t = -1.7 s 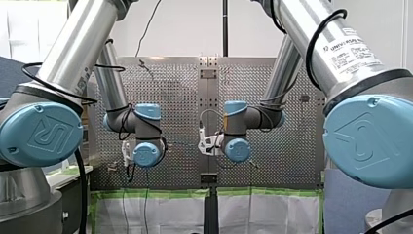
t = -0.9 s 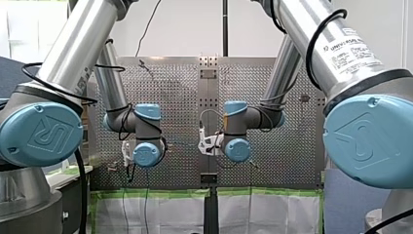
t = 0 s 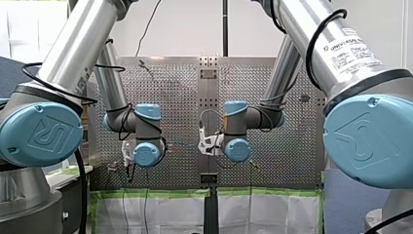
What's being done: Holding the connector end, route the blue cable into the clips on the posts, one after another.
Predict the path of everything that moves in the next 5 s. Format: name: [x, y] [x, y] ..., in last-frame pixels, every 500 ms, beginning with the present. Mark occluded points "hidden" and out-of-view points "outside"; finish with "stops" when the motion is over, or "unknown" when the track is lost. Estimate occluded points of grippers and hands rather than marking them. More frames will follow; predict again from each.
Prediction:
blue cable: [147, 171] [147, 171] [147, 171] [147, 171] [145, 170] [142, 168] [138, 166] [141, 159] [140, 149] [139, 137] [140, 124]
robot's left gripper: [162, 143] [162, 143] [162, 143] [162, 143] [162, 142] [158, 146] [156, 147] [157, 137] [152, 127] [152, 110] [152, 93]
robot's right gripper: [220, 139] [220, 139] [220, 139] [218, 145] [220, 165] [220, 165] [227, 164] [232, 148] [219, 121] [209, 95] [206, 67]

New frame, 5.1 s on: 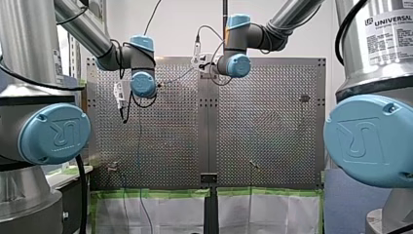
blue cable: [140, 122] [137, 116] [129, 113] [125, 109] [126, 106] [125, 105] [120, 105] [115, 106] stops
robot's left gripper: [152, 89] [152, 79] [143, 74] [140, 68] [138, 62] [139, 60] [136, 58] [131, 58] [123, 60] [126, 59] [128, 60]
robot's right gripper: [205, 63] [196, 72] [188, 79] [185, 71] [183, 61] [180, 45] [175, 51] [172, 55] [170, 56] stops

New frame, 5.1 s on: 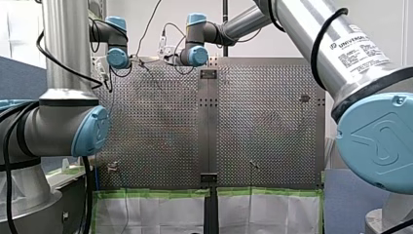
robot's right gripper: [169, 58] [170, 57] [171, 58] [173, 59] [171, 61] [175, 60] [178, 61] [179, 61] [181, 61] [185, 63] [185, 64]

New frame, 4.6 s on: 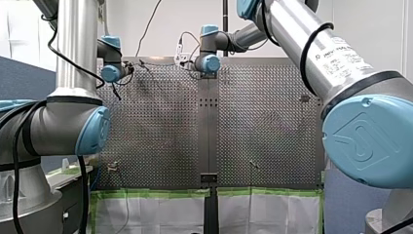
blue cable: [110, 109] [111, 109] [113, 109] [117, 109] [121, 109] [126, 109] [131, 109] stops
robot's left gripper: [132, 66] [132, 67] [129, 69] [128, 69] [131, 73] [129, 77] [129, 71] [133, 62] [137, 59] stops

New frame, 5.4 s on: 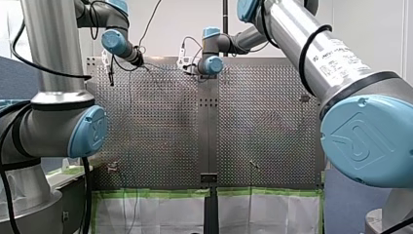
robot's left gripper: [142, 59] [148, 64] [151, 59] [153, 60] [155, 63] [159, 62] [171, 67] [167, 70] [162, 70] [157, 70] [158, 69]
robot's right gripper: [188, 69] [189, 69] [190, 69] [190, 70] [191, 70] [191, 70] [193, 71] [199, 73] [198, 73] [198, 75] [200, 81]

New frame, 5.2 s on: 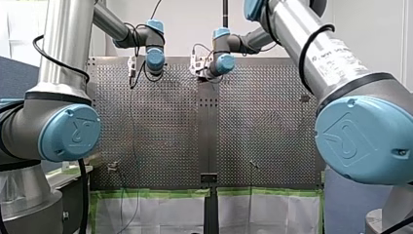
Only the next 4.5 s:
blue cable: [131, 109] [134, 109] [132, 109] [133, 108] [135, 108] [132, 106] [125, 99] [121, 89] [122, 80] [124, 72]
robot's left gripper: [158, 69] [159, 69] [159, 69] [159, 61] [160, 61] [167, 72] [174, 83] [177, 103] [184, 114] [190, 127]
robot's right gripper: [201, 76] [201, 71] [201, 77] [201, 77] [201, 77] [204, 83] [208, 94] [211, 104] [215, 125] [222, 134]

